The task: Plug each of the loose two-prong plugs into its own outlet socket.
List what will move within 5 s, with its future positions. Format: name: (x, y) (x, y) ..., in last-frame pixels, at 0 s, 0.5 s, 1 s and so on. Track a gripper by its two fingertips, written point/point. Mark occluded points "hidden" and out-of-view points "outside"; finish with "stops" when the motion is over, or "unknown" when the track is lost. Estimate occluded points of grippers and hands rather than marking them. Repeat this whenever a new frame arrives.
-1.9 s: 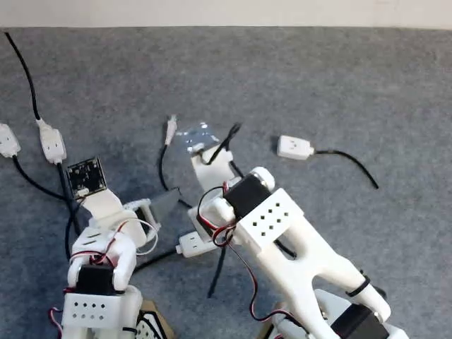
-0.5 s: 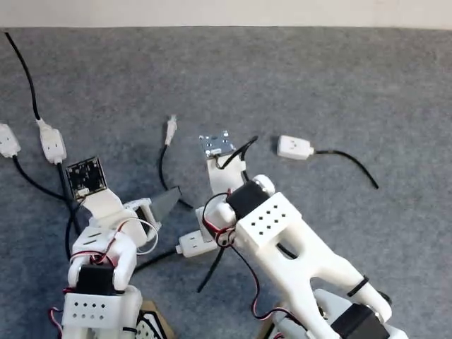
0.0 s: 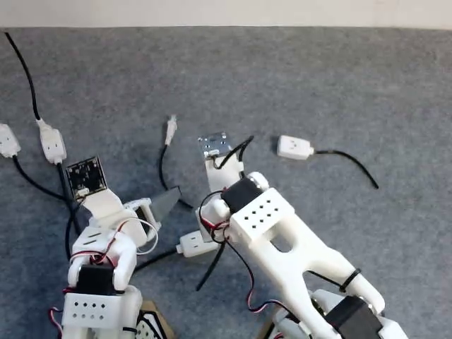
white two-prong plug with black cord: (224, 231) (224, 231) (216, 238) (227, 229) (220, 233) (219, 234) (219, 237) (216, 237) (212, 237) (213, 235) (214, 234)
left gripper: (121, 218)/(179, 189) (121, 218)/(179, 189) (121, 218)/(179, 189) (123, 218)/(180, 189) (123, 218)/(180, 189) (123, 218)/(180, 189) (123, 218)/(180, 189) (123, 218)/(180, 189) (123, 218)/(180, 189) (123, 218)/(181, 189) (130, 217)/(184, 211)
right gripper: (231, 227)/(217, 232) (231, 227)/(217, 232) (223, 234)/(209, 240) (234, 225)/(220, 231) (227, 229)/(213, 235) (226, 231)/(212, 236) (226, 233)/(212, 239) (223, 233)/(209, 239) (220, 234)/(204, 240) (237, 211)/(204, 217) (268, 222)/(231, 217)

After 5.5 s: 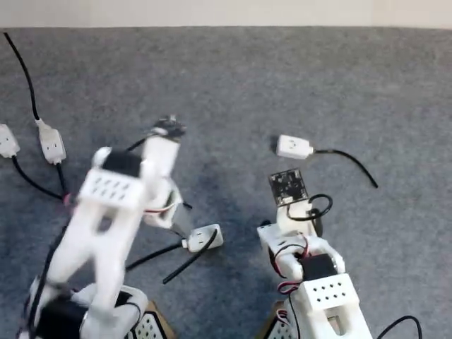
white outlet socket with black cord: (203, 239) (203, 239) (196, 230) (139, 169) (8, 166) hidden hidden hidden hidden (1, 193) (1, 193)
white two-prong plug with black cord: (214, 234) (218, 237) (225, 236) (173, 162) (38, 145) (12, 157) (4, 163) hidden hidden (6, 165) (6, 165)
left gripper: (140, 215)/(188, 237) (189, 232)/(213, 265) (189, 220)/(202, 242) (134, 160)/(145, 183) (4, 164)/(25, 169) outside outside (0, 148)/(25, 129) (39, 143)/(69, 130) (105, 134)/(142, 132) (115, 133)/(157, 133)
right gripper: (302, 244)/(263, 225) (302, 244)/(263, 224) (299, 242)/(259, 222) (299, 242)/(259, 222) (299, 242)/(259, 222) (299, 242)/(259, 222) (300, 242)/(260, 222) (301, 242)/(263, 222) (316, 220)/(280, 203) (340, 184)/(307, 172) (339, 162)/(309, 161)

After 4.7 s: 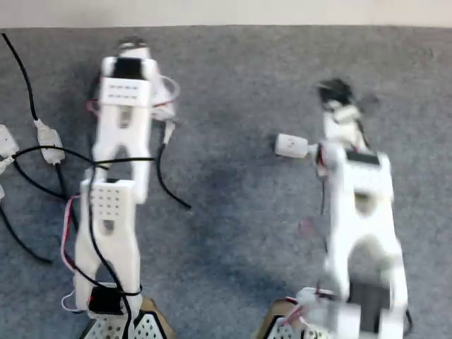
left gripper: (131, 131)/(172, 133) (104, 134)/(147, 133) (77, 137)/(123, 133) (72, 137)/(118, 133) (70, 137)/(116, 133) (68, 138)/(114, 133) (68, 138)/(114, 133) (67, 138)/(113, 133) (66, 139)/(111, 133) (59, 138)/(104, 129) (50, 136)/(93, 122)
right gripper: (350, 169)/(318, 160) (331, 157)/(303, 162) (313, 144)/(288, 163) (311, 141)/(288, 169) (314, 141)/(293, 171) (309, 149)/(287, 178) (312, 144)/(289, 174) (316, 138)/(293, 168) (312, 139)/(289, 168) (316, 139)/(294, 166) (324, 139)/(303, 162)

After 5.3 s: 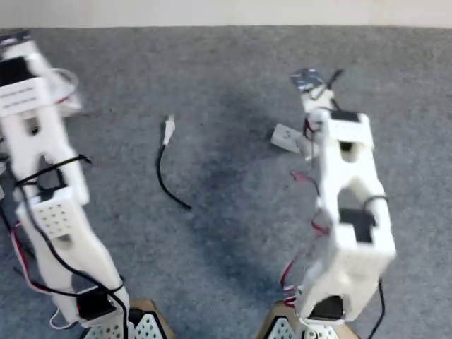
white outlet socket with black cord: (291, 140) (289, 139) (286, 147) (282, 158) (282, 162) (281, 164) (237, 185) (205, 216) (205, 225) (207, 217) (202, 200)
left gripper: (44, 134)/(86, 117) (10, 153)/(57, 134) (11, 155)/(59, 138) (12, 155)/(59, 137) (12, 154)/(60, 136) (13, 154)/(61, 136) (13, 154)/(61, 136) (13, 154)/(61, 136) (12, 155)/(60, 136) (16, 152)/(63, 134) (56, 136)/(101, 129)
right gripper: (328, 138)/(308, 160) (304, 129)/(288, 151) (295, 136)/(280, 158) (290, 148)/(275, 170) (290, 151)/(275, 174) (289, 154)/(274, 176) (244, 174)/(232, 198) (209, 205)/(204, 230) (209, 214)/(205, 244) (224, 206)/(211, 235) (281, 198)/(237, 190)

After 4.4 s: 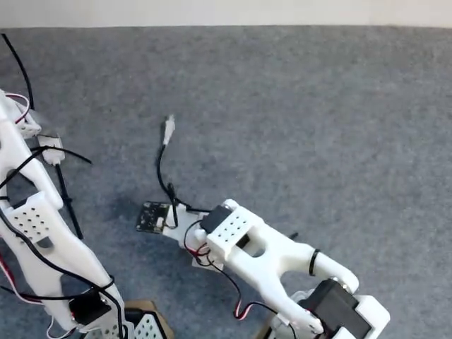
white outlet socket with black cord: (208, 221) (202, 200) (202, 200) (202, 200) (201, 205) (200, 209) (202, 203) stops
left gripper: (11, 155)/(58, 136) (37, 136)/(82, 126) (133, 136)/(177, 141) (165, 163)/(205, 177) (169, 196)/(204, 219) (159, 204)/(190, 232) (155, 190)/(189, 210) (153, 210)/(186, 235) (154, 206)/(189, 225) (155, 195)/(193, 203) (160, 195)/(195, 202)
right gripper: (212, 210)/(208, 247) (272, 189)/(226, 185) (318, 232)/(283, 210) (324, 236)/(291, 220) (331, 239)/(299, 222) (331, 238)/(299, 222) stops

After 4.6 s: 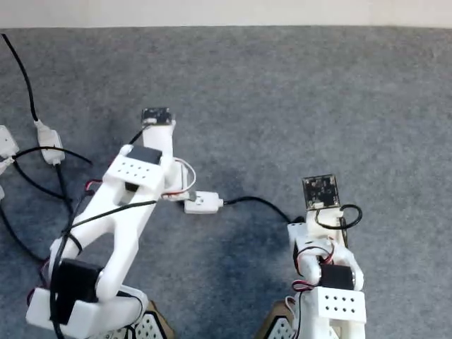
white outlet socket with black cord: (203, 203) (203, 203) (202, 203) (202, 203) (202, 203) (203, 203) (202, 209) (202, 210) (204, 203) (204, 207) (202, 213)
left gripper: (155, 193)/(194, 199) (161, 195)/(196, 202) (166, 198)/(198, 206) (170, 202)/(199, 213) (169, 206)/(198, 218) (160, 200)/(195, 206) (153, 214)/(185, 222) (149, 215)/(179, 223) (158, 194)/(191, 200) (174, 195)/(205, 206) (168, 205)/(199, 217)

